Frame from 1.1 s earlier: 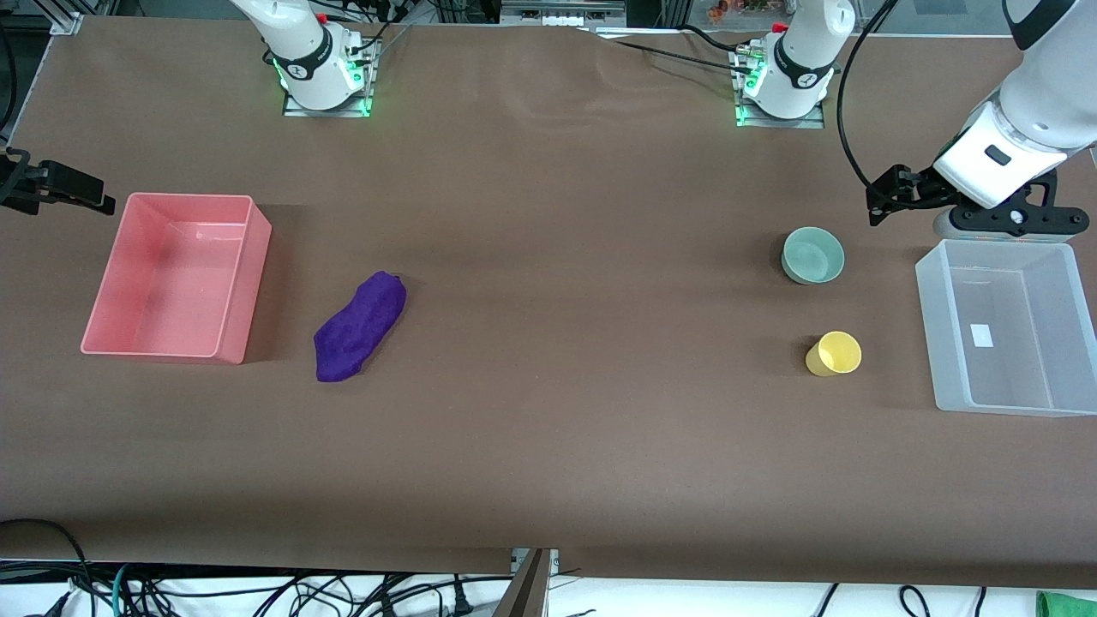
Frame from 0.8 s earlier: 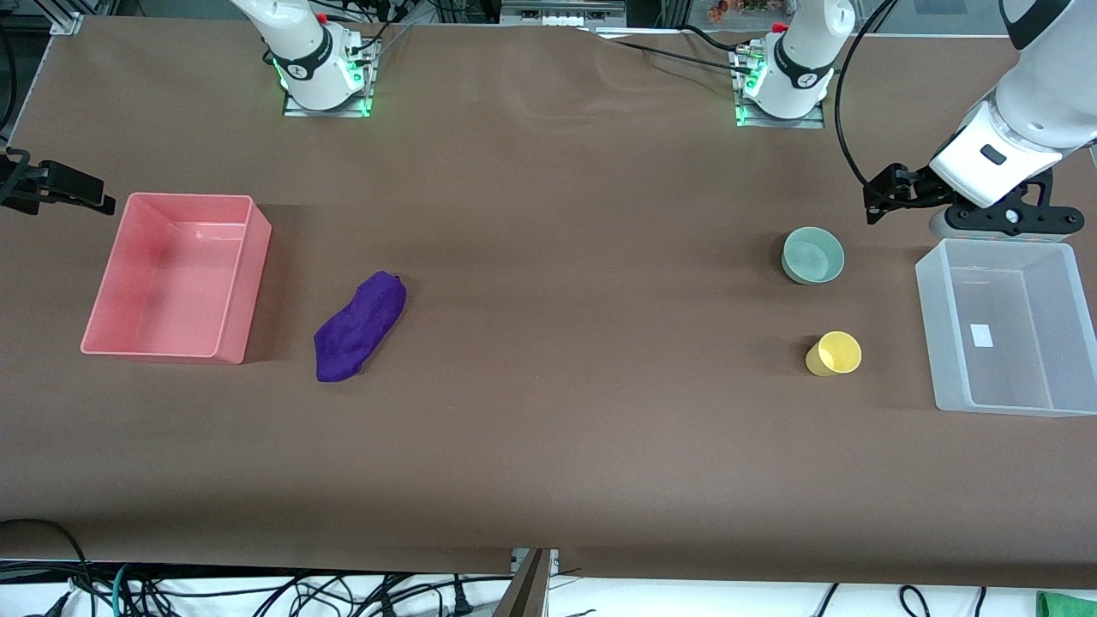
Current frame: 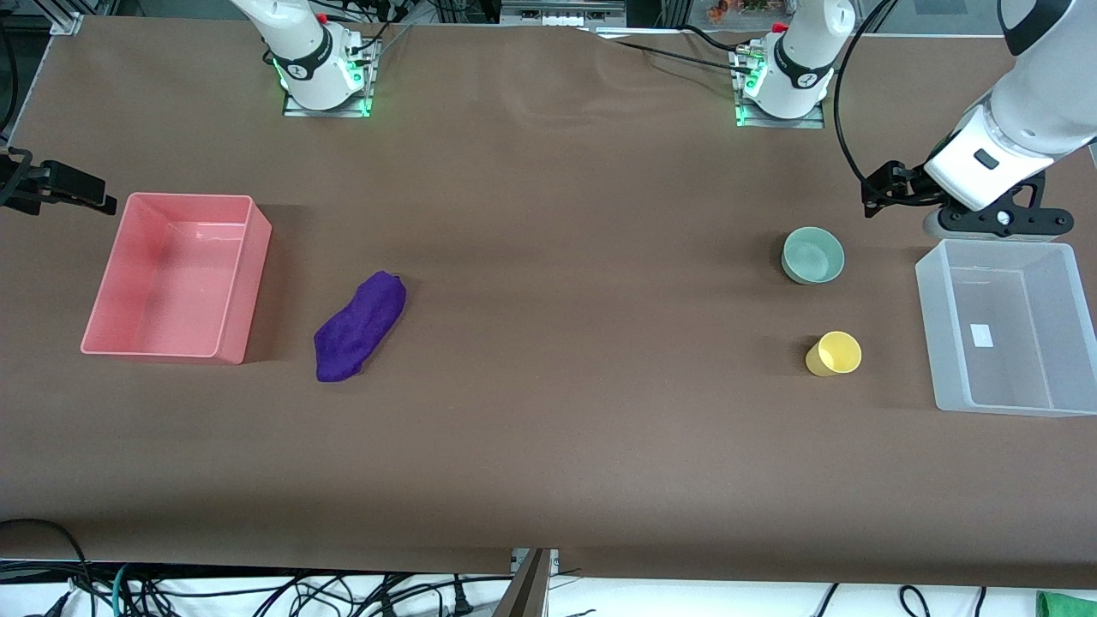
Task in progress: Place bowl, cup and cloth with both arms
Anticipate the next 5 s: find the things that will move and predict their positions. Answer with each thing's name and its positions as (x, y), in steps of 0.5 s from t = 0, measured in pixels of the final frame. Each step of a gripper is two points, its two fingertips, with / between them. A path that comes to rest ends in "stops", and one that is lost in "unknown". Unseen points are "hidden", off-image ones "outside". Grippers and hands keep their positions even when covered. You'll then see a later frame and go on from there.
purple cloth: (360, 326) (360, 326) (360, 326) (360, 326) (360, 326) (360, 326) (360, 326) (351, 326) (278, 307) (175, 283) (171, 275)
green bowl: (812, 255) (812, 255) (812, 255) (812, 255) (812, 255) (804, 245) (804, 243) (802, 244) (805, 247) (928, 244) (1005, 285)
robot's left gripper: (870, 211)/(938, 213) (859, 219)/(924, 222) (837, 250)/(894, 253) (836, 259)/(882, 277) (801, 251)/(837, 276) (814, 264)/(823, 273) (813, 263)/(829, 278) (816, 265)/(821, 270) (825, 265)/(826, 266) (957, 262)/(959, 264) (1057, 299)/(1058, 300)
robot's right gripper: (42, 208)/(111, 208) (63, 213)/(131, 212) (141, 242)/(201, 238) (238, 273)/(289, 278) (306, 293)/(351, 301) (345, 307)/(386, 316) (359, 310)/(388, 317) (367, 316)/(373, 317) (277, 290)/(283, 290) (165, 265)/(172, 264) (165, 260)/(172, 259)

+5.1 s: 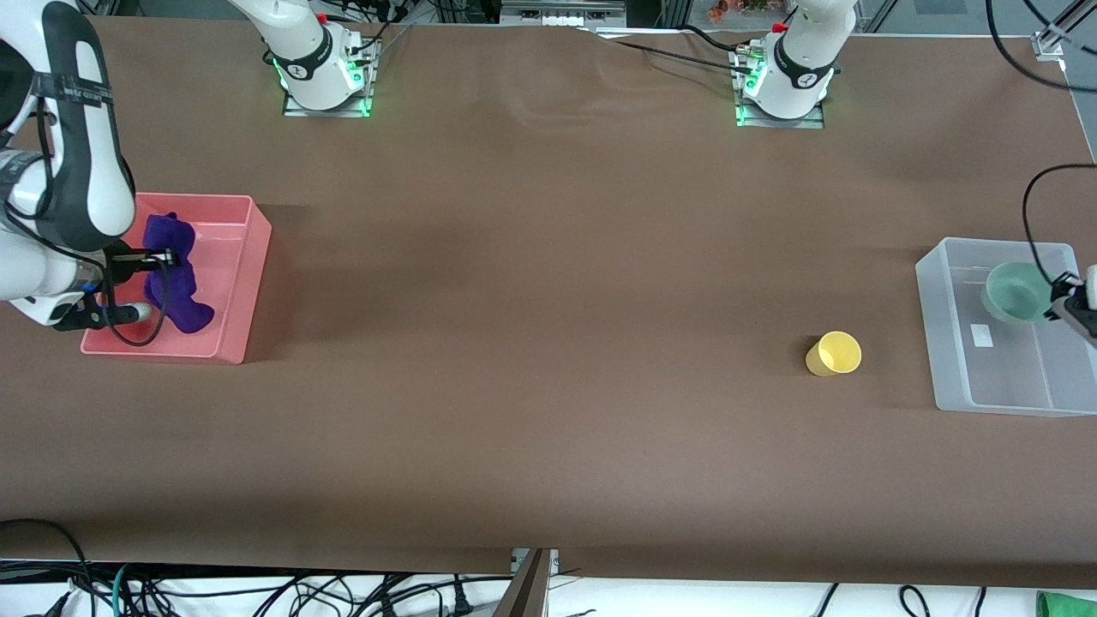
purple cloth: (173, 274) (188, 279) (202, 290) stops
green bowl: (1016, 293) (997, 314) (999, 315) (999, 315) hidden hidden hidden (999, 315) stops
yellow cup: (833, 353) (833, 353) (833, 353) (833, 353) (834, 353) (849, 348) (935, 314) (1021, 280) (1014, 304) (1008, 307) (1003, 305)
robot's left gripper: (1052, 310)/(1053, 311) (1023, 316)/(1043, 335) (989, 308)/(1034, 345) (874, 338)/(918, 367) (847, 351)/(874, 369) (855, 360)/(857, 362) (940, 326)/(941, 327) (1050, 288)/(1051, 289) (1036, 292)/(1049, 302) (1025, 274)/(1067, 314) (959, 246)/(1016, 279)
robot's right gripper: (169, 261)/(175, 260) (185, 264)/(191, 264) (165, 270)/(195, 271) (95, 229)/(153, 222) (35, 220)/(103, 213) (16, 217)/(90, 210) (41, 214)/(114, 211) stops

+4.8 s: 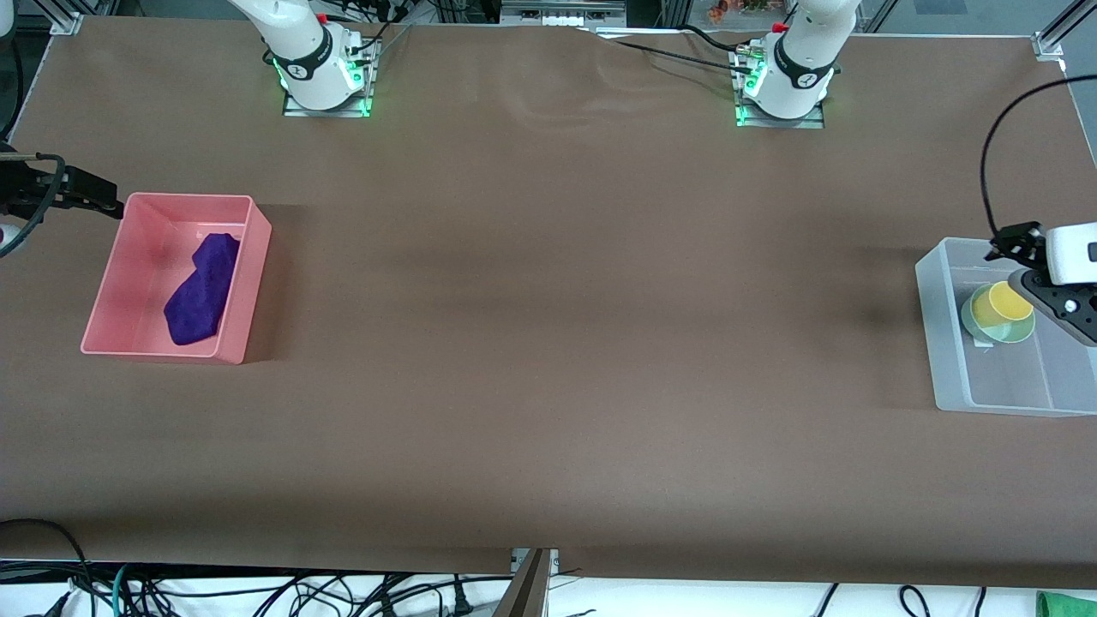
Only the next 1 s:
robot's left gripper: (993, 255)/(1043, 294) (895, 232)/(960, 254) (888, 233)/(953, 246)

